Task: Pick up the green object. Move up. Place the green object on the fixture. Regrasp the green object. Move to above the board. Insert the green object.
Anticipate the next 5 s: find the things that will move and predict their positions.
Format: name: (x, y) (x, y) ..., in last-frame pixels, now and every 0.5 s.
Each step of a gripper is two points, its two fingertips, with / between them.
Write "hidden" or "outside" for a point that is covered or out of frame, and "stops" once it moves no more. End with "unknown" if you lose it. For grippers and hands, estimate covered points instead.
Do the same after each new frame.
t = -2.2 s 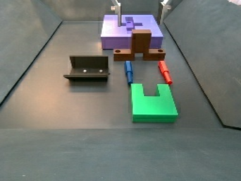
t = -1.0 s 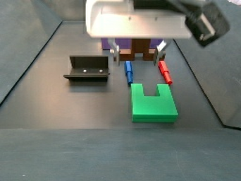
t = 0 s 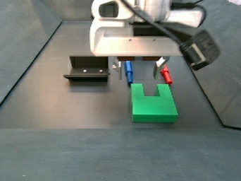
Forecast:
green U-shaped block: (154, 104) (154, 104) (154, 104) (154, 103) (153, 103) (151, 102) (151, 99) (151, 89) (140, 68) (123, 37) (116, 26)
gripper: (120, 77)/(152, 77) (114, 87)/(144, 87) (120, 90)/(150, 90) (126, 93)/(145, 93) (127, 93)/(141, 93) (126, 91)/(139, 91) (126, 92)/(139, 91) (127, 79)/(141, 79) (113, 58)/(128, 58) (98, 26)/(114, 25) (94, 12)/(110, 12)

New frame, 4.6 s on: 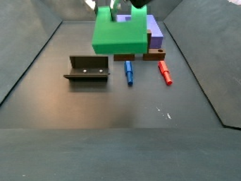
green U-shaped block: (121, 31) (115, 24) (110, 33) (102, 40) (92, 42) (88, 45) (85, 50) (85, 57) (86, 58) stops
gripper: (97, 22)/(113, 22) (93, 11)/(109, 11) (92, 16)/(107, 18) (83, 23)/(96, 24) (76, 26)/(88, 28) (72, 28)/(84, 31) (68, 34)/(80, 36) (68, 43)/(81, 45) (69, 46)/(81, 48) (62, 45)/(89, 48) (51, 30)/(81, 33)

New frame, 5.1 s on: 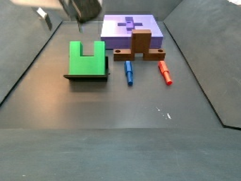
gripper: (49, 28)/(79, 31) (35, 20)/(68, 22) (32, 19)/(67, 22) (44, 19)/(79, 23) (57, 23)/(90, 28) (61, 32)/(93, 36) (59, 34)/(90, 36) (62, 39)/(90, 40) (64, 41)/(91, 39) (61, 45)/(87, 45) (59, 51)/(85, 52)

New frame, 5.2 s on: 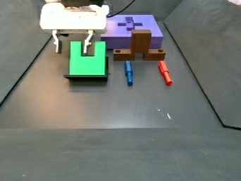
green U-shaped block: (88, 59) (84, 58) (81, 57) (82, 58) (82, 57) (77, 33) (71, 4) hidden hidden hidden hidden
gripper: (59, 52)/(84, 53) (59, 53)/(85, 53) (65, 50)/(76, 50) (65, 51)/(76, 51) (66, 52)/(78, 52) (57, 24)/(70, 24) outside outside outside outside outside

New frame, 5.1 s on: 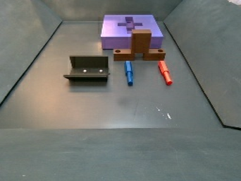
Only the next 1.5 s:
green U-shaped block: hidden (126, 0) (129, 9) (131, 15)
gripper: outside outside (113, 3)/(123, 4) (117, 6)/(126, 7)

